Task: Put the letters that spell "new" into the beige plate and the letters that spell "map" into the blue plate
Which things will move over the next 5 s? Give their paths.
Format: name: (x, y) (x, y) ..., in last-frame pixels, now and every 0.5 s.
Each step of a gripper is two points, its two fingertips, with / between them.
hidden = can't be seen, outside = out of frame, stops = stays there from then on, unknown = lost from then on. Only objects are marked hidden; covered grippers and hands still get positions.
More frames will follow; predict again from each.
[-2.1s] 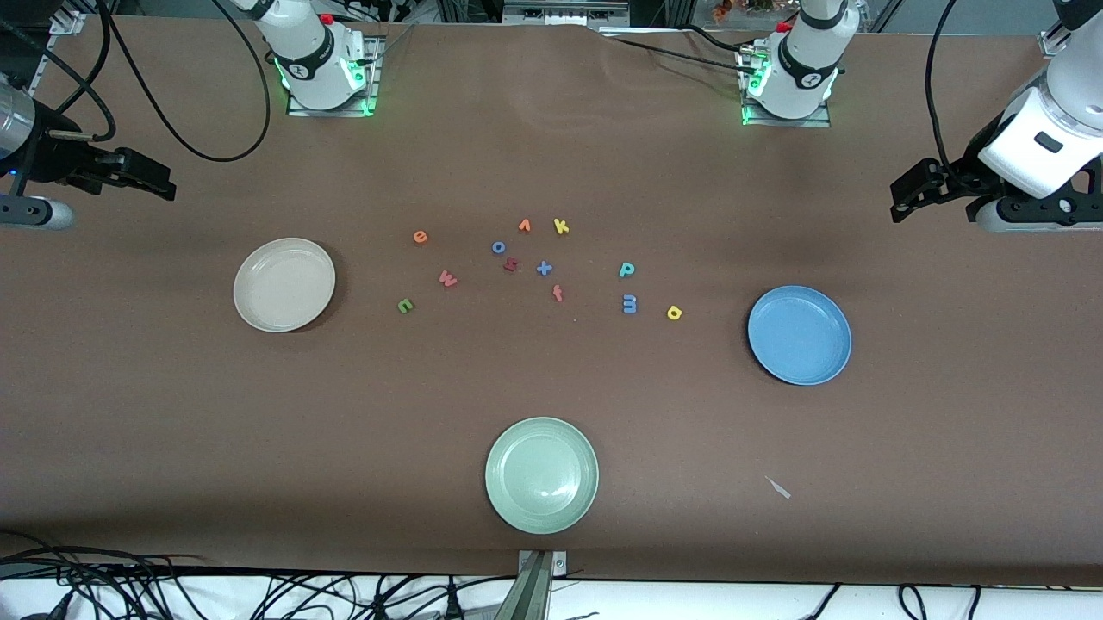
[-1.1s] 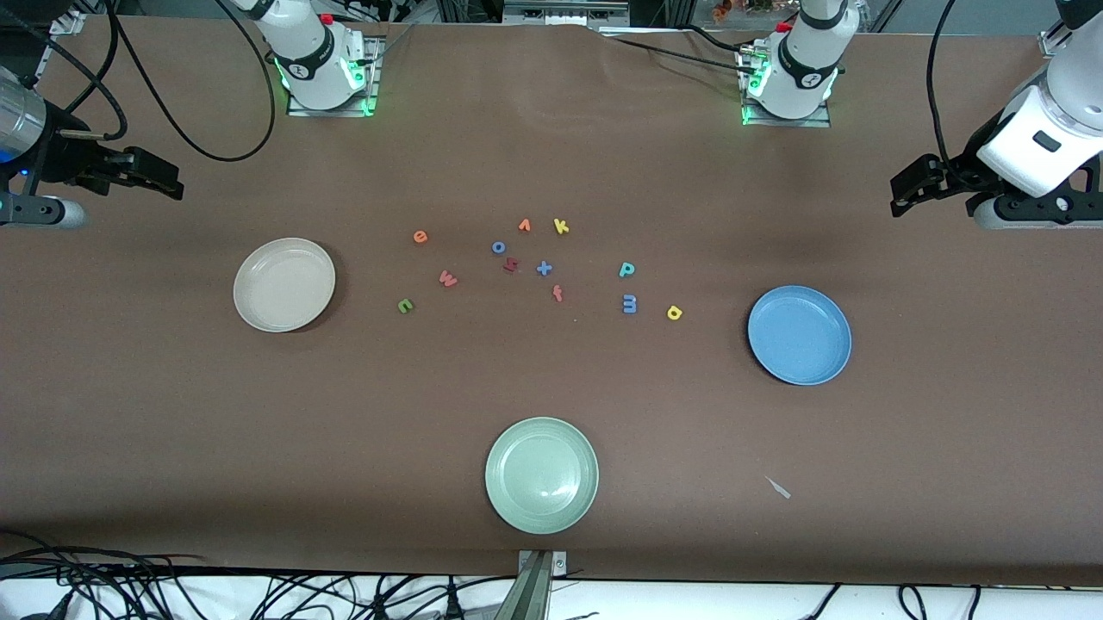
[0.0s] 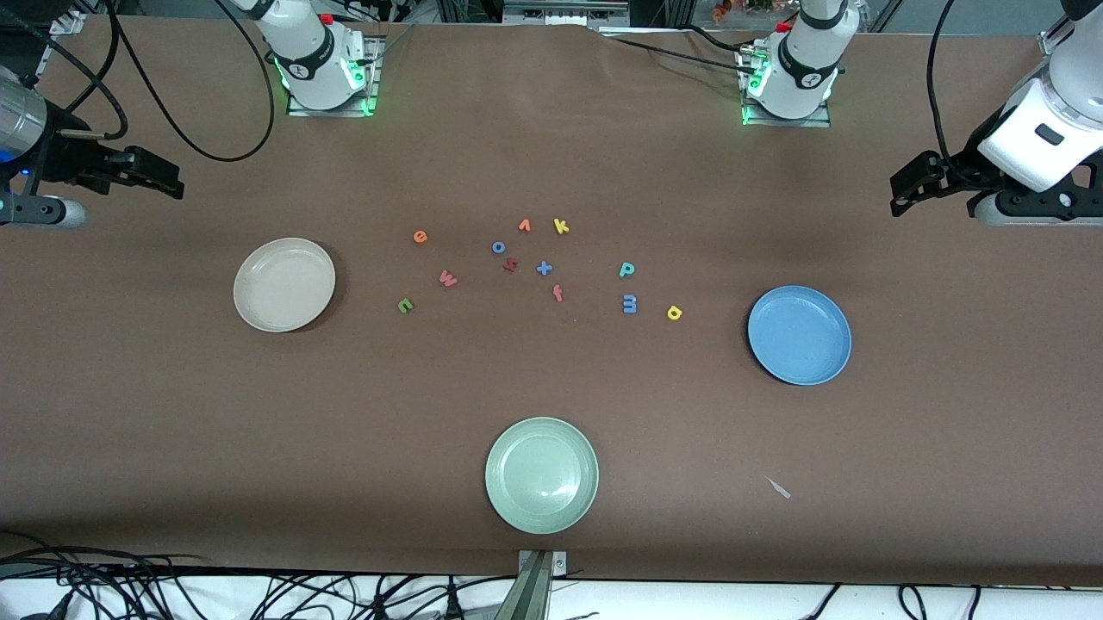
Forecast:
robot's left gripper: (894, 210)/(964, 210) (894, 210)/(964, 210) (894, 210)/(964, 210) (894, 210)/(964, 210) (894, 210)/(964, 210) (894, 210)/(964, 210) (894, 210)/(964, 210) (894, 210)/(964, 210) (894, 210)/(964, 210) (894, 210)/(963, 210) (825, 223)/(888, 229)
robot's right gripper: (112, 188)/(179, 192) (112, 188)/(179, 192) (112, 187)/(179, 191) (112, 187)/(179, 191) (113, 186)/(180, 190) (113, 186)/(180, 190) (113, 186)/(180, 190) (113, 185)/(180, 190) (127, 197)/(192, 200) (224, 248)/(283, 244) (311, 283)/(362, 278)

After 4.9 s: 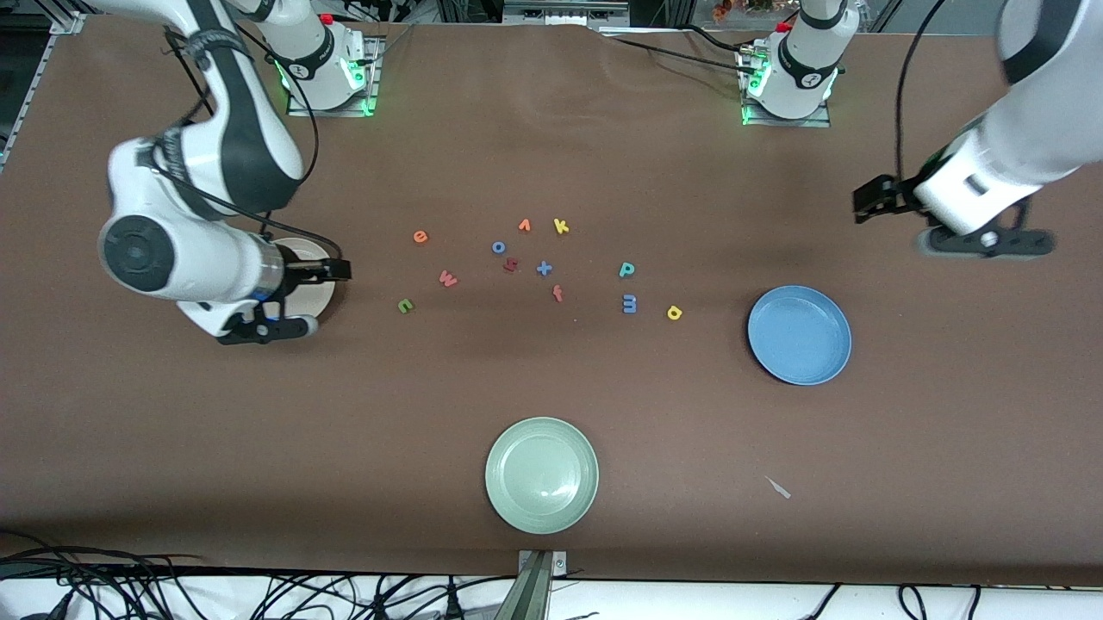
red letter w: (448, 279) (448, 279) hidden hidden hidden hidden hidden hidden hidden hidden (300, 288)
robot's left gripper: (857, 217)/(923, 219) (742, 274)/(796, 285) (660, 309)/(707, 319) (616, 306)/(661, 309) (617, 302)/(658, 305) (616, 304)/(645, 306) (630, 311)/(643, 312) (686, 319)/(701, 320) (754, 328)/(768, 332) (768, 325)/(782, 329) (742, 320)/(783, 335)
robot's right gripper: (291, 280)/(343, 275) (372, 283)/(419, 273) (405, 276)/(446, 256) (421, 290)/(457, 267) (432, 299)/(458, 279) (440, 294)/(449, 287) (420, 296)/(429, 289) (324, 300)/(335, 293) (281, 296)/(294, 288) (293, 298)/(334, 274) (359, 311)/(398, 287)

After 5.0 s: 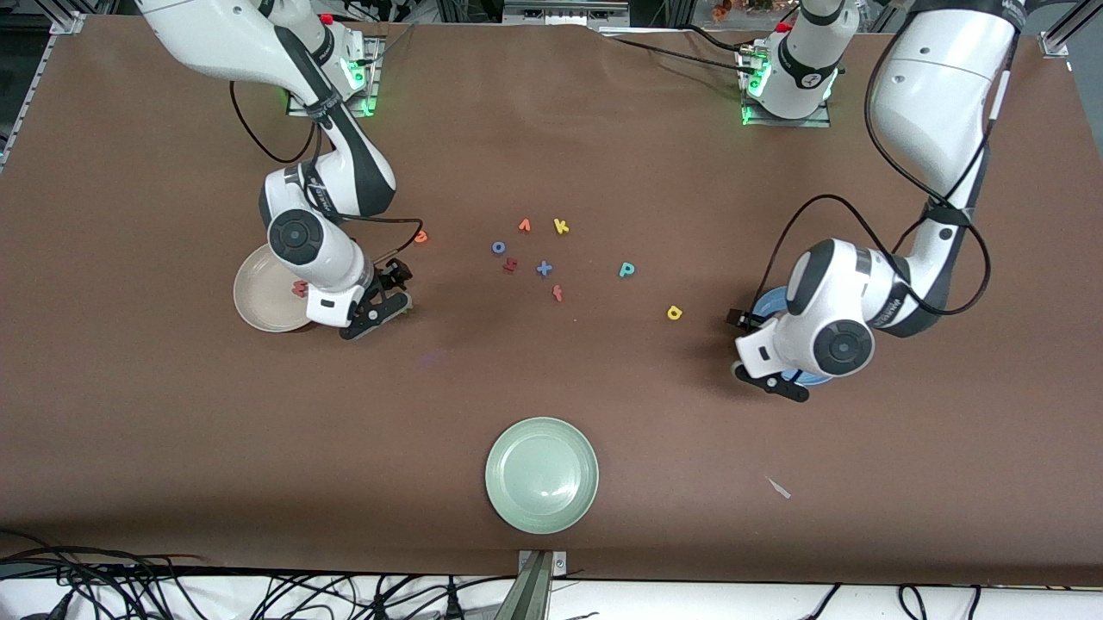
yellow letter a: (674, 312) (674, 312) hidden hidden hidden hidden hidden hidden hidden hidden (810, 319)
robot's left gripper: (738, 319)/(781, 335) (685, 308)/(732, 311) (656, 314)/(698, 301) (656, 318)/(693, 305) (666, 315)/(679, 310) (672, 318)/(686, 313) (740, 323)/(754, 320) (800, 319)/(814, 319) (794, 315)/(822, 317) (731, 305)/(776, 306) (659, 282)/(705, 281)
robot's right gripper: (360, 311)/(400, 288) (378, 318)/(413, 297) (394, 314)/(410, 305) (387, 310)/(398, 303) (300, 294)/(310, 286) (274, 282)/(301, 267) (326, 259)/(371, 245) (378, 244)/(423, 236) (394, 240)/(435, 231) (404, 242)/(433, 235) (413, 244)/(430, 240)

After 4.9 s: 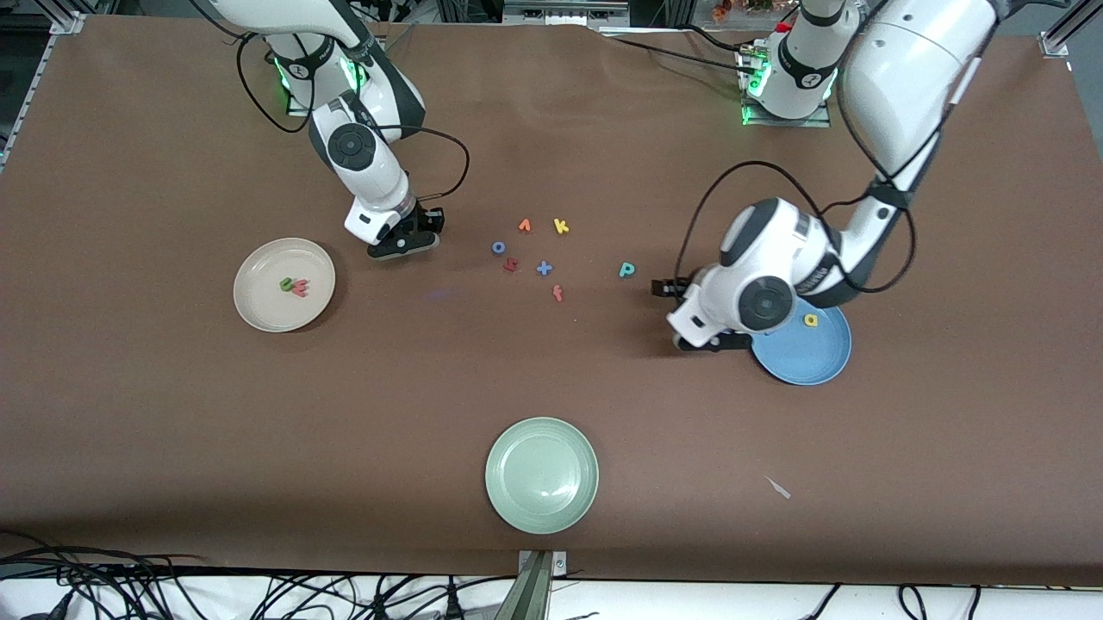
robot's left gripper: (666, 285)/(711, 283) (619, 275)/(662, 279) (609, 266)/(650, 274) (611, 267)/(643, 273) (619, 268)/(637, 272) (621, 268)/(634, 271) (650, 277)/(663, 279) (729, 309)/(742, 314) (770, 324)/(783, 331) (801, 339)/(815, 346) (783, 335)/(825, 357)
robot's right gripper: (411, 244)/(431, 239) (418, 243)/(430, 240) (363, 265)/(376, 260) (295, 276)/(310, 269) (265, 272)/(311, 257) (240, 247)/(292, 230) (227, 234)/(286, 218) (151, 226)/(220, 212) (122, 219)/(191, 211) stops

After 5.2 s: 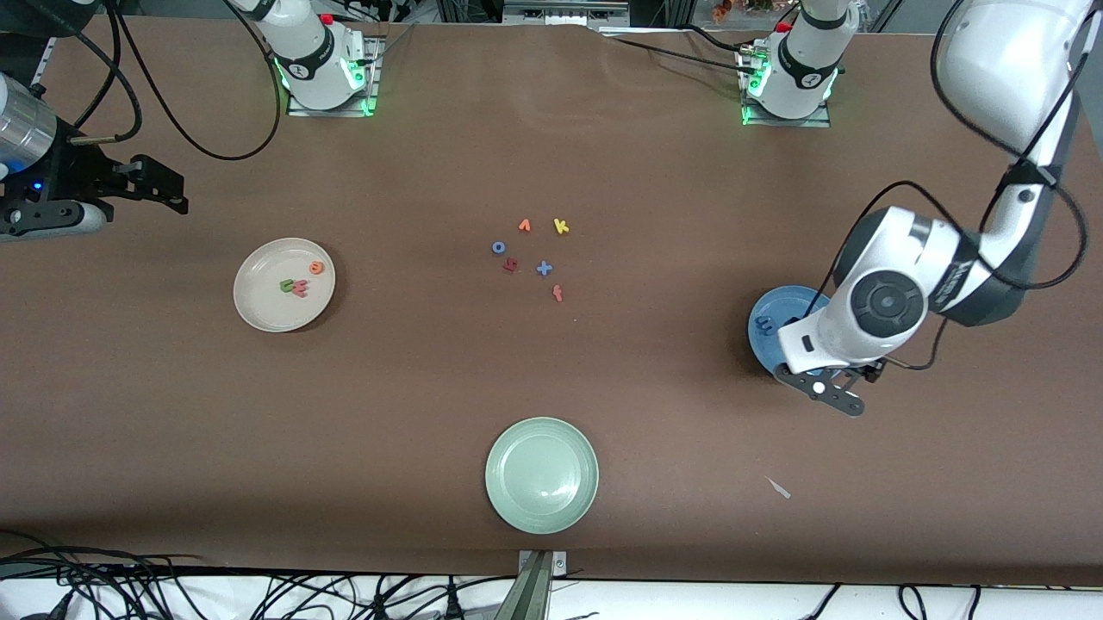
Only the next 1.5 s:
robot's left gripper: (796, 343)/(846, 367) (832, 348)/(894, 370) (911, 322)/(983, 335) (910, 278)/(981, 280)

